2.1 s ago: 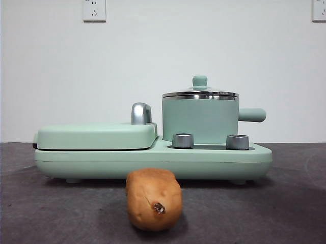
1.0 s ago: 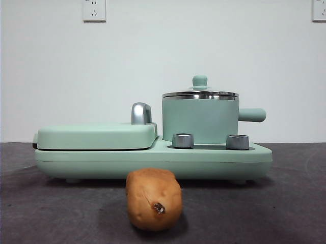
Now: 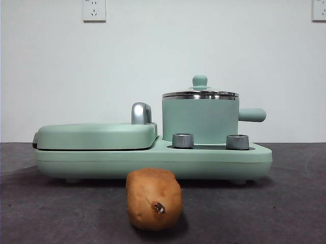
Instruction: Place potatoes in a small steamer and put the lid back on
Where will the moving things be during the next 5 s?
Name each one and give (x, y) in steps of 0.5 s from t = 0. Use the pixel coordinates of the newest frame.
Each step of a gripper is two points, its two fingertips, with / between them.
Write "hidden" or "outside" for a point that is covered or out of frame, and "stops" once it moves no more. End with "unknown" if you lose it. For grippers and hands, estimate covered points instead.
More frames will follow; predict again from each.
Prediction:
glass lid with green knob: (200, 90) (200, 90) (200, 90) (200, 90) (200, 90) (200, 89) (171, 43) (118, 12) (95, 14) stops
orange-brown potato: (154, 199) (154, 199) (154, 199) (154, 199) (154, 199) (154, 199) (154, 199) (154, 199) (154, 199) (153, 189) (158, 127)
left gripper: outside (98, 5)/(123, 0) (149, 35)/(180, 4) (174, 61)/(205, 44) (186, 85)/(215, 79) (192, 85)/(208, 83) (166, 36)/(182, 32) outside outside outside outside
right gripper: outside outside outside outside outside outside outside (172, 66)/(225, 97) (116, 154)/(184, 168) (117, 197)/(181, 193) (134, 136)/(179, 125)

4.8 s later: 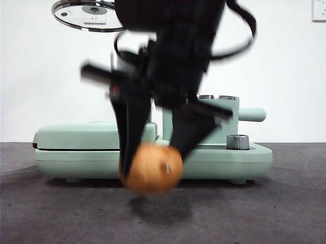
glass lid with green knob: (93, 15) (92, 15) (91, 15) (91, 15) (91, 15) (94, 15) (115, 12) (161, 28) (199, 66) (200, 80) (199, 84)
orange-brown potato: (151, 169) (170, 58) (198, 74) hidden hidden hidden hidden hidden hidden hidden hidden
left gripper: outside outside outside outside outside outside outside (163, 21)/(180, 18) (190, 57)/(206, 55) (193, 73)/(209, 71) (192, 78)/(208, 76)
right gripper: (125, 179)/(174, 163) (151, 65)/(188, 61) (185, 79)/(212, 74) (185, 102)/(212, 97) (186, 86)/(219, 88) (199, 32)/(238, 43) (268, 3)/(302, 9) (283, 0)/(315, 15) outside outside outside

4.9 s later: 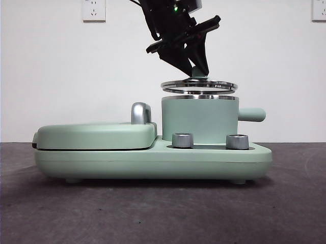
glass lid with green knob: (199, 83) (200, 88) stops
left gripper: (192, 76)/(208, 75) (192, 82)/(208, 81) (193, 84)/(208, 83) (193, 84)/(208, 83) (194, 85)/(210, 84) (169, 57)/(202, 42) outside (56, 5)/(76, 0) (44, 13)/(66, 0) (42, 16)/(64, 0) outside

